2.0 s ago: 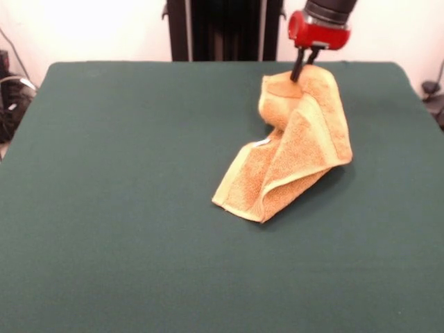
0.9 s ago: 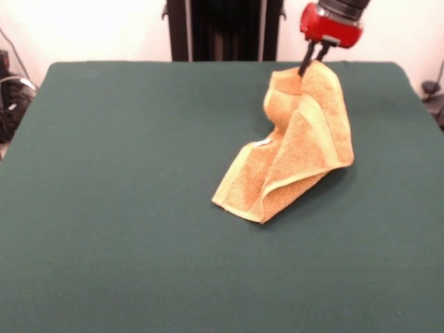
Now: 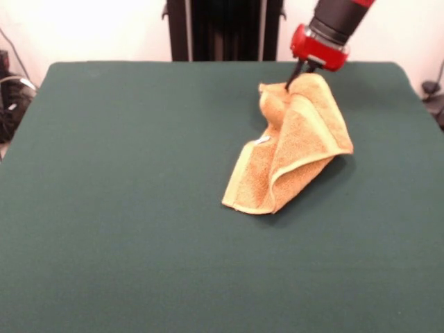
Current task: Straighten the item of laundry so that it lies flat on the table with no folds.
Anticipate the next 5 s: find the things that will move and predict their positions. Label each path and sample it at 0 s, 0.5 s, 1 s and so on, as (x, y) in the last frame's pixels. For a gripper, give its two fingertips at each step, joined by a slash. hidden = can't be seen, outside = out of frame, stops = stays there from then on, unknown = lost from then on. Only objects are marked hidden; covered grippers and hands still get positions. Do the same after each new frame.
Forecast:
red gripper with black fingers: (286, 89)/(295, 92) (280, 91)/(289, 94) (277, 92)/(286, 95) (277, 93)/(286, 96) (279, 93)/(288, 96) (284, 92)/(293, 95) (287, 92)/(296, 94) (288, 90)/(297, 93) (289, 90)/(298, 93) stops

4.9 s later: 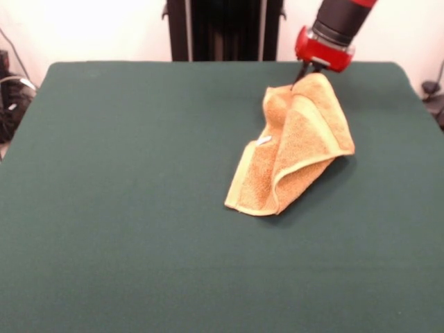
orange towel: (293, 143) (294, 142) (296, 141) (298, 140) (299, 138) (301, 136) stops
red gripper with black fingers: (291, 89)/(300, 92) (295, 88)/(304, 91) (300, 86)/(309, 89) (305, 84)/(314, 87) (308, 82)/(317, 85) (309, 80)/(318, 83) (304, 78)/(313, 80) (302, 76)/(311, 79) (307, 74)/(316, 77) stops

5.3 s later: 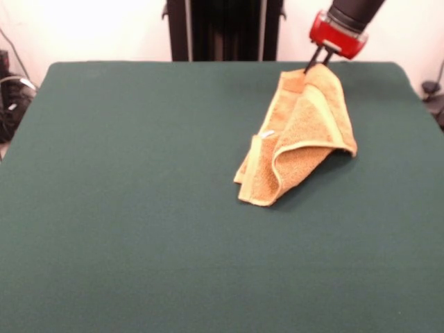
red gripper with black fingers: (304, 73)/(313, 76) (304, 73)/(315, 76) (299, 69)/(327, 79) (298, 70)/(326, 79) (295, 76)/(323, 85) (294, 84)/(321, 92) (295, 86)/(322, 92) stops

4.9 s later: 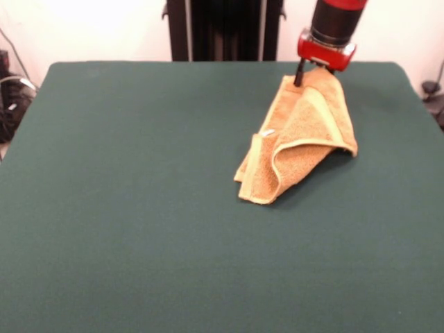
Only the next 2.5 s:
orange towel: (300, 134) (300, 134) (301, 131) (303, 124) stops
red gripper with black fingers: (297, 86)/(325, 92) (298, 86)/(325, 92) (305, 81)/(332, 87) (317, 70)/(344, 76) (322, 62)/(346, 70) (323, 64)/(349, 72)

